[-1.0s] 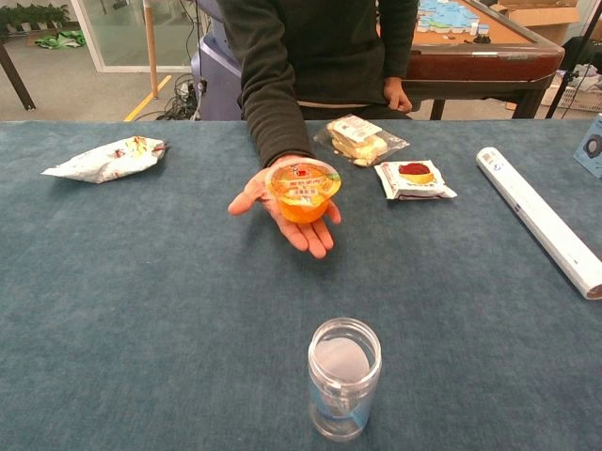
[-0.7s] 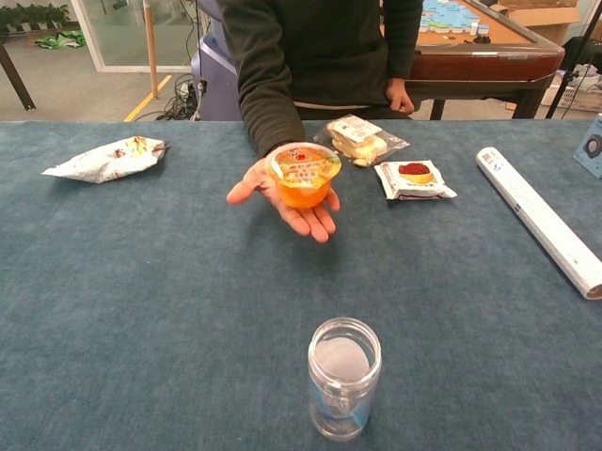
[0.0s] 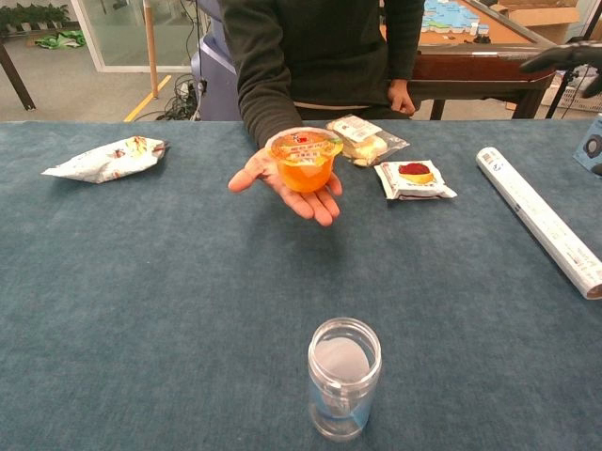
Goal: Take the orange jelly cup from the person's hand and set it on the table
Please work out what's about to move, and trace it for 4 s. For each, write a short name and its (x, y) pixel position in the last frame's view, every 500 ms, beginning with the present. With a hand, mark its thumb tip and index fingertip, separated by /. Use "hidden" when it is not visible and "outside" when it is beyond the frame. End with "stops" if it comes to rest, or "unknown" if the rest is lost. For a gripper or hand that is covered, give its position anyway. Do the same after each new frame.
orange jelly cup: (305, 161) (303, 160) (302, 160) (304, 157) (328, 145) (413, 128) (444, 174) (444, 204) (444, 216)
five-fingered robot hand: (593, 170)/(521, 69) (430, 185)/(351, 79) (346, 187)/(280, 97) (308, 181)/(261, 119) (318, 159)/(288, 127) (404, 142)/(373, 108) (439, 183)/(407, 151) (461, 190)/(417, 142) outside

